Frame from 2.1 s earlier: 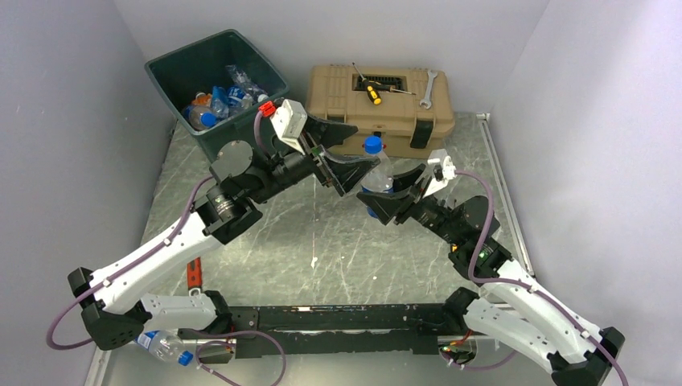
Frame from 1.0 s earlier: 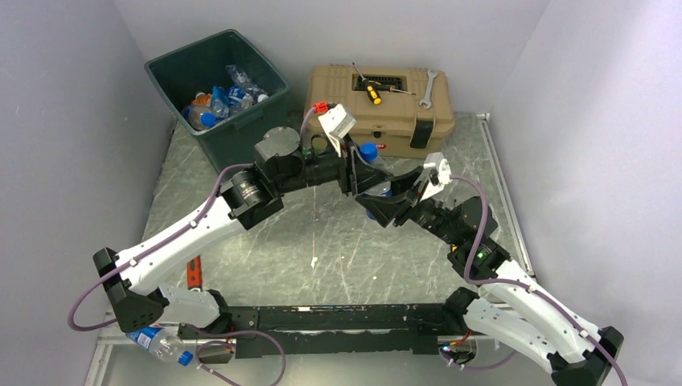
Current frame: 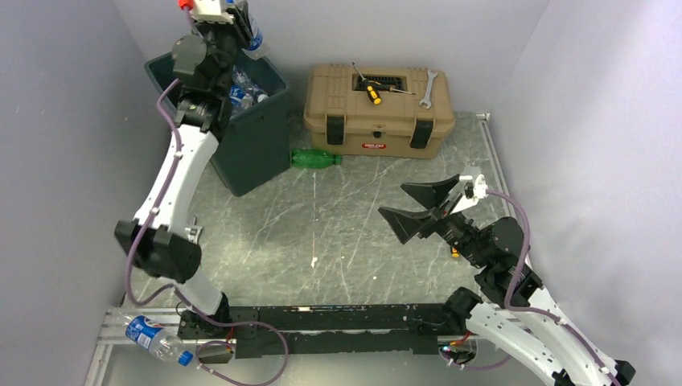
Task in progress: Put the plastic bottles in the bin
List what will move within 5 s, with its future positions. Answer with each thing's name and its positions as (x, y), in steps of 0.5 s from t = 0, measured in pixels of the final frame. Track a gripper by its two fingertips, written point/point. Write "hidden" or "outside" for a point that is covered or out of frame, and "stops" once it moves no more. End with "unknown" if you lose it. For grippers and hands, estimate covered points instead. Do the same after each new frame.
clear bottle with blue cap and label: (248, 30) (245, 55) (242, 80) (241, 85) stops
green plastic bottle: (315, 159) (315, 159) (315, 159) (315, 159) (316, 159) (316, 160) (317, 184) (318, 191) (318, 197) (315, 191) (310, 178)
robot's left gripper: (229, 0)/(245, 1) (204, 8)/(246, 10) (200, 54)/(241, 59) (224, 127)/(258, 141) (220, 137)/(255, 148) (223, 140)/(257, 150) (225, 143)/(258, 153) stops
robot's right gripper: (380, 206)/(401, 184) (369, 206)/(390, 190) (339, 196)/(363, 193) (313, 173)/(337, 166) (310, 150)/(328, 152) (315, 152)/(330, 155) (317, 171)/(335, 173) (322, 185)/(348, 184) (315, 177)/(339, 191) (319, 193)/(341, 211) (315, 180)/(337, 198)

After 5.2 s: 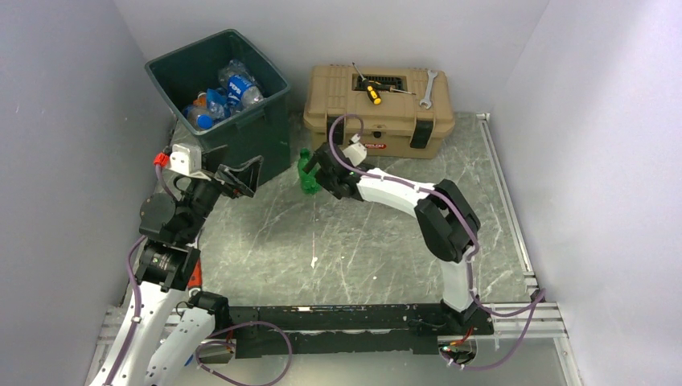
green plastic bottle: (308, 173) (308, 175) (312, 176) (340, 163) (370, 187) (370, 195) (365, 198) (358, 195) (298, 124) (219, 47) (222, 87)
robot's left gripper: (229, 146)/(260, 155) (231, 147)/(262, 156) (232, 147)/(263, 156) (244, 144)/(273, 153) (314, 144)/(324, 159) (349, 162)/(356, 189) (369, 174)/(369, 199) (375, 183)/(376, 197) (318, 100)/(336, 118) outside/(226, 1) (216, 41)/(249, 43)
robot's right gripper: (306, 169)/(329, 187) (297, 173)/(323, 181) (307, 185)/(324, 187) (334, 184)/(352, 181) (373, 212)/(386, 197) (364, 222)/(374, 205) (360, 221)/(370, 205) (355, 223)/(366, 207) (376, 209)/(395, 187) (378, 216)/(399, 197) (368, 223)/(390, 206)

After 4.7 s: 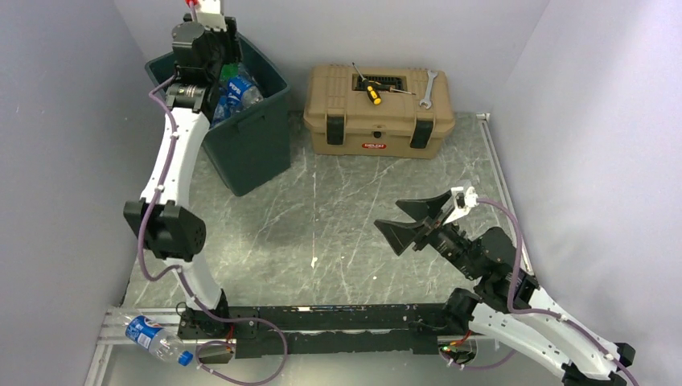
green plastic bottle: (225, 70) (221, 100) stops
robot's left gripper: (215, 32)/(237, 34) (203, 43)/(240, 43) (144, 144)/(185, 127) (157, 253)/(183, 222) (139, 291)/(152, 260) (137, 300)/(146, 270) (138, 312)/(142, 284) (156, 312)/(158, 284) (146, 295)/(156, 265) (141, 263)/(163, 234) (141, 209)/(170, 185)
robot's right gripper: (375, 219)/(396, 201) (364, 223)/(385, 206) (349, 224)/(370, 208) (349, 223)/(370, 207) (346, 226)/(367, 211) (348, 230)/(367, 214) (349, 232)/(367, 215) (348, 233)/(366, 217) (348, 231)/(367, 216) (347, 235)/(366, 221) (345, 240)/(363, 224)

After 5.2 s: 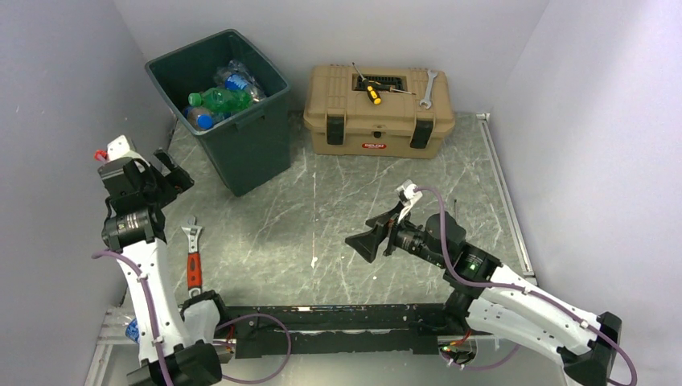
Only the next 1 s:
robot's left gripper: (155, 193)/(185, 173) (148, 121)/(185, 111) (202, 121)/(234, 119)
robot's right gripper: (346, 238)/(366, 221) (358, 223)/(383, 206) (365, 206)/(395, 194)

